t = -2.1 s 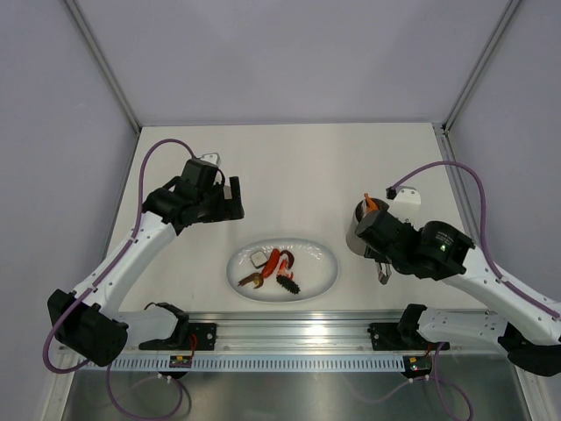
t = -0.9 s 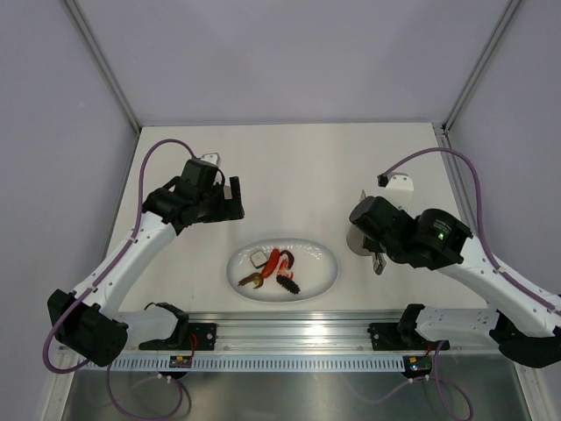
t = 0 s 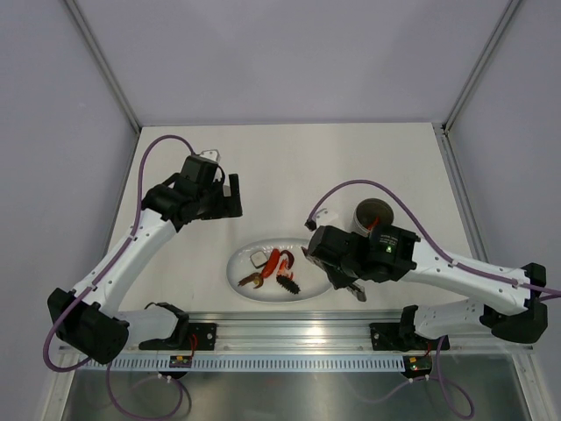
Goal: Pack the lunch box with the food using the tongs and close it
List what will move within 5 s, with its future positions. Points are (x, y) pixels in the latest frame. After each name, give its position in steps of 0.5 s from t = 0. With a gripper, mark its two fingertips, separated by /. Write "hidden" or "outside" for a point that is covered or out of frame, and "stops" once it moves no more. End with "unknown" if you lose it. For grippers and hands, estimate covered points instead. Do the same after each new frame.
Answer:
metal tongs: (333, 274) (316, 289) (311, 291) (312, 292) (331, 268) (336, 242) (359, 232) (371, 237) (374, 243) (375, 240) (353, 240)
black spiky sea cucumber: (288, 284) (288, 284) (288, 284) (288, 282) (304, 242) (318, 208) (349, 194) (364, 201) (368, 208) hidden hidden
robot's right gripper: (331, 277)/(336, 274) (306, 295)/(319, 284) (307, 300)/(320, 288) (312, 299)/(320, 291) (330, 276)/(340, 270) (329, 246)/(340, 243) (355, 234)/(367, 235) (367, 240)/(378, 241) (367, 244)/(383, 247) (373, 240)/(377, 241) (346, 246)/(352, 245)

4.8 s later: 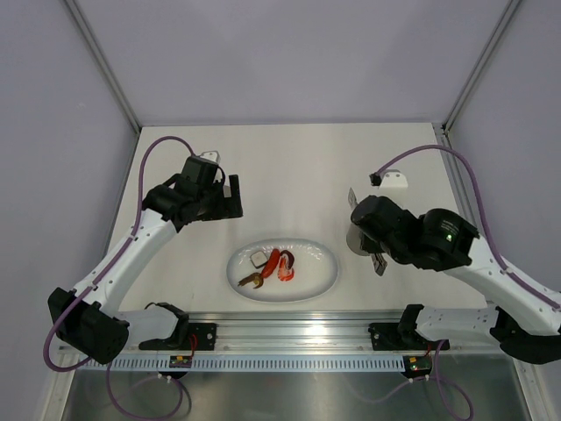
metal tongs: (366, 232) (327, 259) (316, 267) (304, 276) (310, 270) (326, 255) (350, 234) (368, 231) (370, 232) stops
dark curled octopus tentacle: (288, 258) (288, 258) (288, 258) (288, 258) hidden hidden (336, 191) (360, 186) hidden hidden hidden
robot's right gripper: (363, 234)/(368, 233) (321, 266)/(330, 263) (302, 279)/(315, 275) (302, 282)/(315, 278) (306, 280)/(312, 278) (323, 261)/(329, 260) (348, 234)/(355, 234) (366, 232)/(373, 233) (370, 243)/(376, 245) (371, 249)/(378, 251) (367, 249)/(383, 253)

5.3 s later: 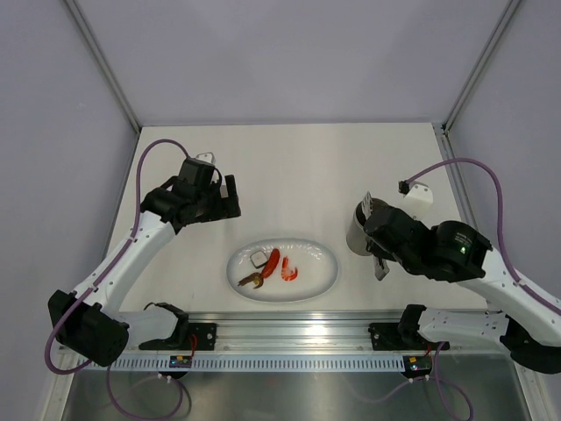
metal tongs: (374, 236) (343, 248) (308, 266) (300, 270) (294, 274) (292, 274) (292, 273) (292, 276) (290, 283) (286, 286) (290, 280)
robot's right gripper: (369, 236)/(375, 238) (351, 247)/(357, 246) (302, 270)/(317, 267) (283, 276)/(299, 274) (287, 278)/(295, 277) (289, 279)/(303, 275) (288, 277)/(302, 273) (288, 282)/(302, 278) (287, 288)/(302, 283) (283, 293)/(298, 287) (291, 288)/(301, 284)

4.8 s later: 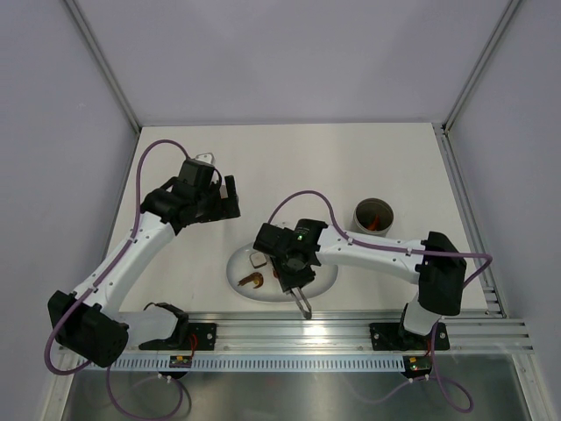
metal tongs: (288, 284) (294, 271) (303, 262) (335, 237) (357, 233) (370, 233) (376, 236) (375, 235) (365, 241) (331, 262) (306, 280)
red sausage: (274, 263) (280, 264) (291, 250) (323, 212) (347, 204) (364, 203) (370, 209) (365, 214) stops
robot's right gripper: (288, 290)/(298, 286) (292, 276)/(302, 273) (301, 265)/(310, 262) (334, 236)/(346, 236) (359, 230)/(370, 231) (365, 236)/(376, 239) (373, 240)/(383, 243) (366, 238)/(383, 243) (365, 242)/(370, 242) (318, 272)/(328, 268) (299, 285)/(311, 278)

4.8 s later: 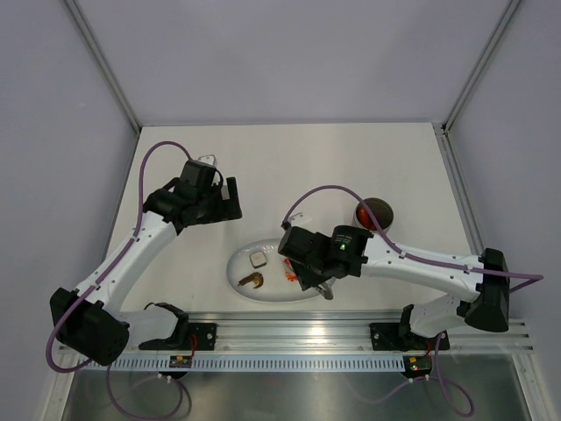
metal tongs: (308, 277) (302, 286) (301, 284) (300, 282) (299, 284) (298, 286) (299, 285) (313, 267) (327, 249) (342, 232) (366, 235)
red and white shrimp: (292, 271) hidden hidden hidden hidden hidden hidden hidden hidden (338, 202) (362, 206)
robot's right gripper: (302, 282)/(314, 275) (297, 291)/(310, 283) (298, 287)/(311, 279) (298, 287)/(311, 279) (297, 289)/(311, 281) (295, 292)/(309, 284) (295, 292)/(305, 286) (303, 283)/(306, 282) (323, 258)/(326, 258) (340, 236)/(343, 236) (364, 238)/(366, 238)

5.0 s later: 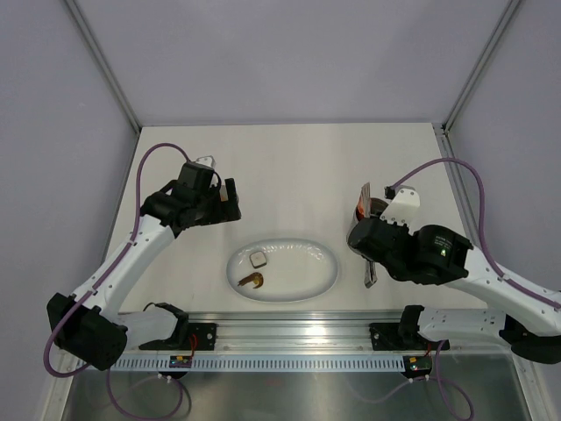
metal tongs: (368, 235) (378, 240) (374, 242) (363, 245) (318, 258) (284, 277) (278, 277) (274, 278) (292, 264) (322, 246) (354, 232)
red and white shrimp: (364, 206) (374, 211) hidden hidden hidden hidden hidden hidden hidden hidden hidden
white square sushi piece: (259, 259) (259, 259) (259, 259) (259, 259) (259, 259) (259, 259) (259, 259) hidden hidden hidden (348, 192)
robot's right gripper: (366, 239)/(369, 239) (376, 244)/(378, 245) (370, 243)/(382, 246) (362, 247)/(369, 247) (313, 263)/(318, 261) (281, 284)/(293, 277) (274, 287)/(290, 278) (270, 287)/(283, 279) (286, 273)/(294, 269) (335, 243)/(345, 242) (350, 234)/(360, 236)

